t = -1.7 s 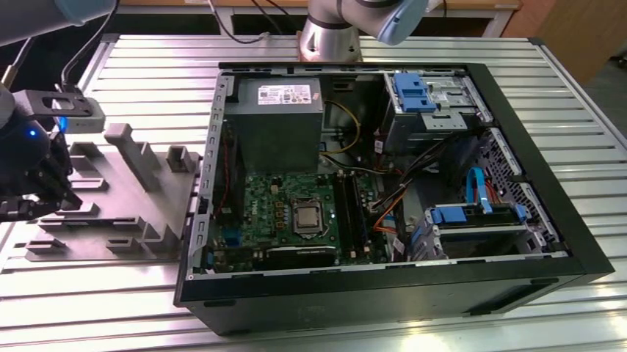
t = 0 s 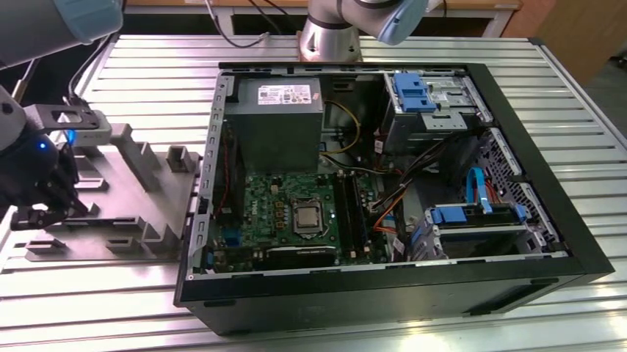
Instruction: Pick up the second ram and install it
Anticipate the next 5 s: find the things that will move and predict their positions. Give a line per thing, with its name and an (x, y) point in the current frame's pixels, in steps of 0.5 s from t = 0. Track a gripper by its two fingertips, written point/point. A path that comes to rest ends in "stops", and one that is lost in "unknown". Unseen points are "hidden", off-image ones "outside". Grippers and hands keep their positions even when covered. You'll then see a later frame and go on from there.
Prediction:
gripper: (85, 217)/(85, 217) (86, 219)/(86, 219) (86, 219)/(86, 219) (87, 214)/(85, 223) (87, 214)/(84, 227) stops

